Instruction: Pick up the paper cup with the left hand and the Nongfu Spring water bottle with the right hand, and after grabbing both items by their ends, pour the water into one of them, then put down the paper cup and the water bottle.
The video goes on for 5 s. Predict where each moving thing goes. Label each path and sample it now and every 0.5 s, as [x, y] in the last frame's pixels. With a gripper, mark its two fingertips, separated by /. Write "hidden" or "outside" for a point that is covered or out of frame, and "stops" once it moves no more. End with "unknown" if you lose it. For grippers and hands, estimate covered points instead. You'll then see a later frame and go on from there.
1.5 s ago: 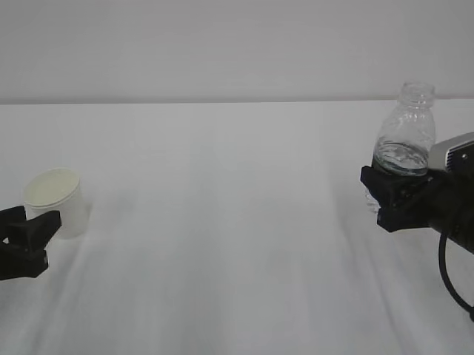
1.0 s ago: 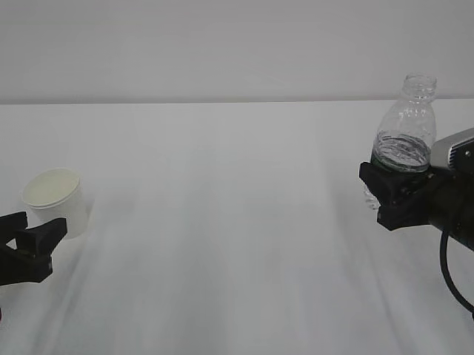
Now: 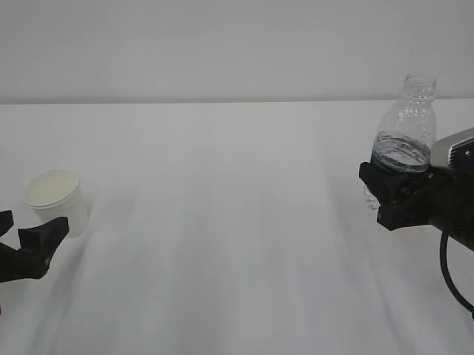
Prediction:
robot's left gripper: [16, 217]/[64, 223] [8, 233]/[57, 235] [26, 223]/[69, 224] [39, 220]/[80, 222] [40, 211]/[81, 212] [48, 210]/[87, 210] [53, 203]/[91, 203] [54, 206]/[91, 206] [55, 206]/[91, 206] [58, 201]/[94, 202] [57, 201]/[91, 201]

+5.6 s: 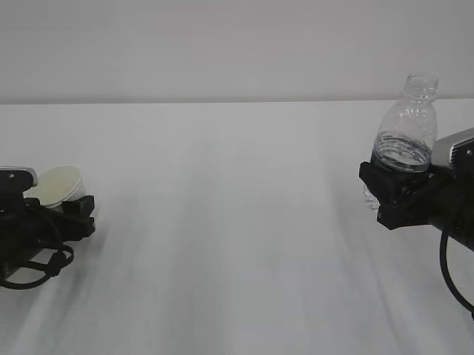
white paper cup: [61, 200] [64, 200] [81, 202] [105, 210] [132, 217] [160, 221] [191, 226] [215, 233] [247, 237] [269, 229] [276, 214]
clear plastic water bottle: [401, 147] [401, 147] [401, 147] [401, 147] [401, 147] [401, 147] [399, 149] [401, 156] [412, 146] [413, 149] [418, 151]
robot's left gripper: [60, 201]/[91, 201] [63, 201]/[92, 202] [76, 201]/[103, 204] [107, 208]/[130, 216] [130, 213]/[150, 226] [169, 216]/[186, 233] [204, 222]/[217, 241] [228, 226]/[236, 248] [269, 241]/[276, 270] [283, 221]/[291, 248] [287, 212]/[297, 237]
robot's right gripper: [363, 169]/[390, 159] [363, 169]/[390, 159] [363, 169]/[390, 159] [363, 169]/[390, 159] [363, 169]/[390, 159] [363, 169]/[390, 159] [360, 171]/[387, 160] [361, 185]/[387, 174] [372, 165]/[401, 152] [372, 175]/[400, 161] [379, 177]/[408, 161]

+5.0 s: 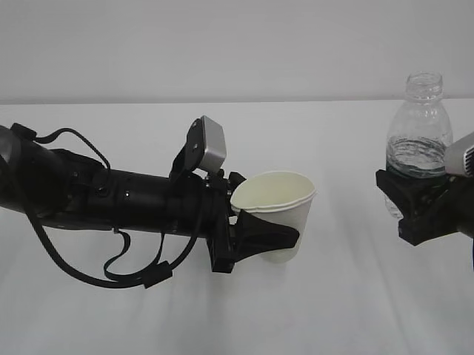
white paper cup: [276, 214] [288, 218] [300, 222] [302, 223] [301, 223] [301, 223] [302, 224] [305, 227] [308, 230] [309, 230] [312, 229]
clear plastic water bottle: [418, 151] [418, 152] [418, 153] [421, 153] [424, 153] [427, 154] [426, 158] [423, 162] [420, 165] stops
robot's left gripper: [287, 212]/[297, 237] [315, 225]/[325, 253] [312, 219]/[323, 248] [311, 220]/[322, 248] [310, 220]/[321, 248] [309, 220]/[321, 248] [309, 220]/[321, 249] [315, 225]/[326, 254] [315, 226]/[327, 256] [315, 226]/[327, 256] [322, 226]/[333, 256]
robot's right gripper: [379, 177]/[408, 161] [379, 179]/[408, 163] [379, 179]/[408, 163] [380, 188]/[409, 170] [394, 178]/[423, 157] [402, 184]/[430, 159] [405, 184]/[430, 156] [406, 186]/[428, 154] [408, 186]/[428, 153] [411, 183]/[430, 149] [412, 181]/[429, 147]

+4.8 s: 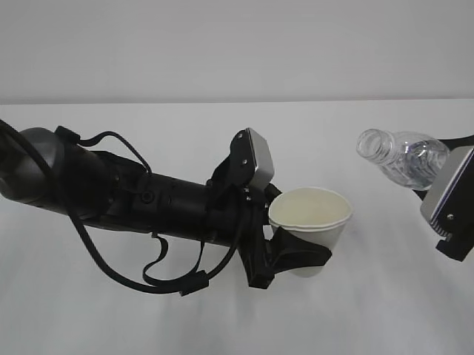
white paper cup: [310, 229] [314, 229] [320, 231] [323, 236] [324, 237] stops
robot's left gripper: [317, 226]/[329, 255] [323, 225]/[334, 255] [327, 229]/[339, 258] [333, 234]/[344, 264] [332, 234]/[343, 264] [333, 234]/[344, 264] stops
robot's right gripper: [411, 181]/[430, 147] [412, 180]/[429, 146] [412, 180]/[429, 146] [412, 180]/[429, 146] [413, 180]/[428, 145] [414, 180]/[427, 144] [415, 177]/[427, 141] [415, 170]/[426, 134] [415, 170]/[425, 134] [414, 170]/[424, 134] [410, 164]/[418, 128]

